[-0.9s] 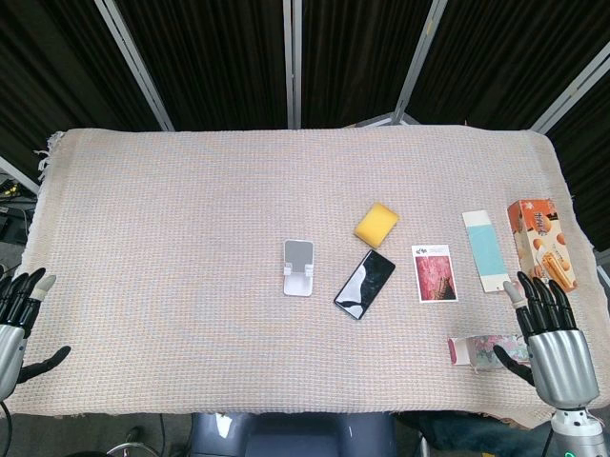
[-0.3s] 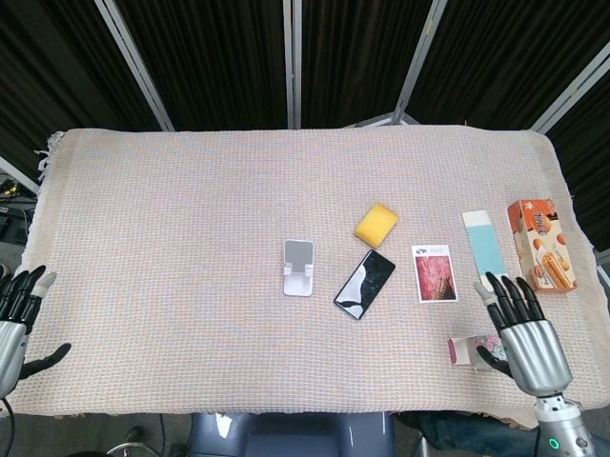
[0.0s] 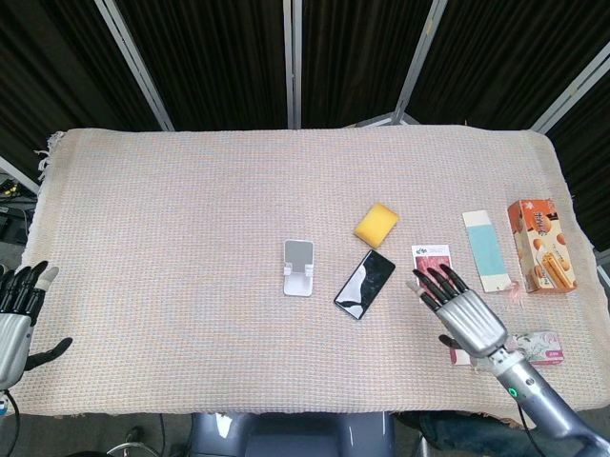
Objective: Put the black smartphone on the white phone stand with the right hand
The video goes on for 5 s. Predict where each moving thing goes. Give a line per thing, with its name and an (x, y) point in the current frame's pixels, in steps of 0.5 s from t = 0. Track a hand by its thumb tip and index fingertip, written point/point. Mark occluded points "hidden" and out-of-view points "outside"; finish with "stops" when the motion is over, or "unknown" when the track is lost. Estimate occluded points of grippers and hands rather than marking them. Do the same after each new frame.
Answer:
black smartphone: (364, 285) (364, 285) (364, 285) (366, 285) (375, 283) (376, 270) (326, 231) (287, 234) (298, 238) (300, 241) (299, 244)
left robot hand: (71, 339)/(57, 268) (70, 331)/(56, 262) (67, 328)/(51, 258) (67, 328)/(52, 258) (68, 328)/(52, 259) (68, 329)/(51, 260) (63, 328)/(45, 257) (54, 325)/(33, 254) stops
right robot hand: (440, 337)/(408, 282) (397, 313)/(351, 277) (381, 302)/(341, 280) (380, 301)/(343, 281) (386, 298)/(352, 284) (388, 287)/(353, 278) (343, 240)/(307, 231) (308, 231)/(265, 233) (318, 238)/(278, 237) (319, 241)/(281, 238) (319, 245)/(280, 240)

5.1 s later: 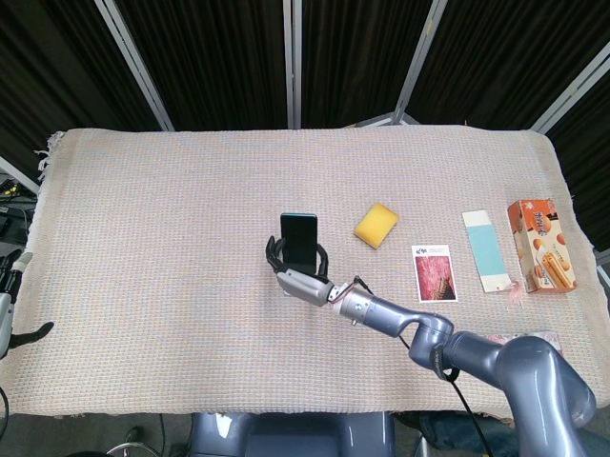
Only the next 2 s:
left robot hand: (52, 324)/(31, 253) (52, 324)/(31, 253) (54, 324)/(33, 253) (60, 327)/(40, 256) (72, 331)/(58, 262)
right robot hand: (318, 246)/(280, 241) (318, 247)/(281, 242) (318, 247)/(276, 243) (347, 242)/(292, 246) (419, 257)/(399, 218)

